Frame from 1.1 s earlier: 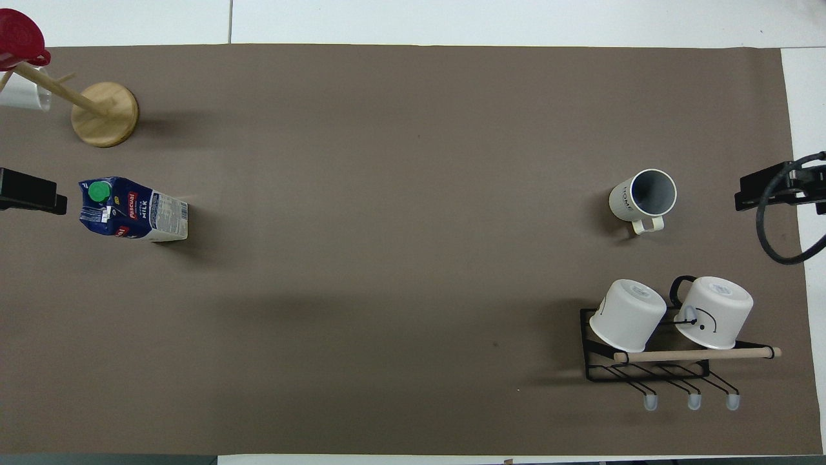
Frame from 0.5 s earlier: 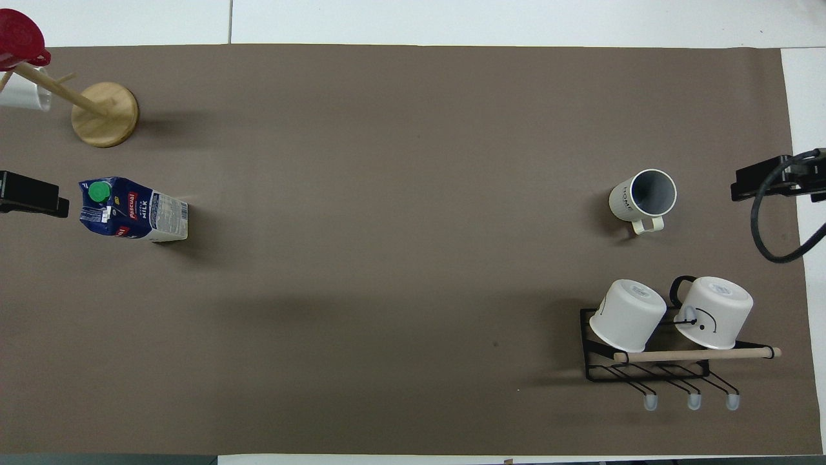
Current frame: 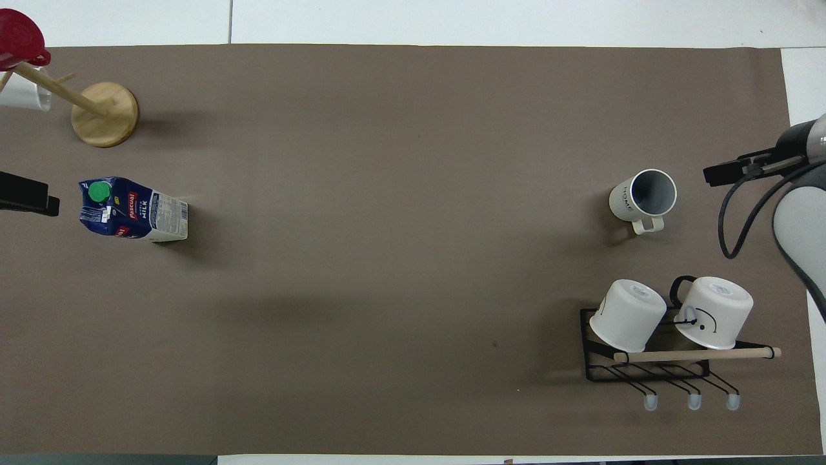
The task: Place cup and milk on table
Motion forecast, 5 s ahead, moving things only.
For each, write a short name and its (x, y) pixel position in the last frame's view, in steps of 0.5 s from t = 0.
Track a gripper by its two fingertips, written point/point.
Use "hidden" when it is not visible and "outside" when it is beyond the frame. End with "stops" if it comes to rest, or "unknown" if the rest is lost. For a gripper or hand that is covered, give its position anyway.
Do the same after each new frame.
white mug with grey interior: (643, 198) (643, 198) (643, 198) (641, 197) (625, 187) (569, 166) (490, 184) (447, 201) stops
blue milk carton: (133, 211) (133, 211) (133, 211) (133, 211) (133, 211) (133, 209) (121, 202) (84, 196) (67, 200) (67, 200) (180, 198)
robot's left gripper: (48, 205)/outside (53, 199)/outside (91, 187)/(26, 191) (116, 193)/(58, 198) (131, 197)/(76, 202) (127, 196)/(85, 199) (110, 187)/(85, 189) (57, 181)/(28, 183) (45, 185)/(14, 187) (45, 184)/(15, 187) (160, 180)/(130, 184)
robot's right gripper: (768, 158)/(709, 174) (715, 171)/(668, 185) (698, 180)/(655, 192) (663, 185)/(649, 189) (662, 179)/(660, 180) (591, 168)/(588, 167) (516, 183)/(513, 183) (464, 207)/(462, 207) (462, 212)/(460, 211) (484, 203)/(461, 196) (629, 183)/(568, 174)

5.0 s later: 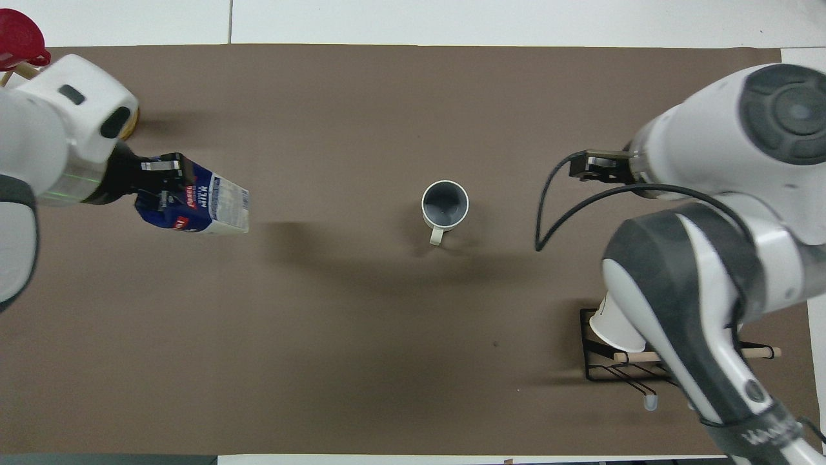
blue milk carton: (191, 198) (331, 212) (378, 203) stops
robot's left gripper: (176, 180)/(147, 184) (332, 197)/(306, 203) (390, 185)/(367, 192) (390, 190)/(367, 196) (405, 182)/(354, 196) (326, 175)/(262, 189) (199, 171)/(132, 179) (102, 181)/(31, 187) (62, 192)/outside stops
robot's right gripper: (645, 182)/(582, 174) (799, 201)/(726, 197) (812, 199)/(738, 190) (794, 204)/(721, 195) (809, 202)/(733, 194) (802, 202)/(726, 195) stops

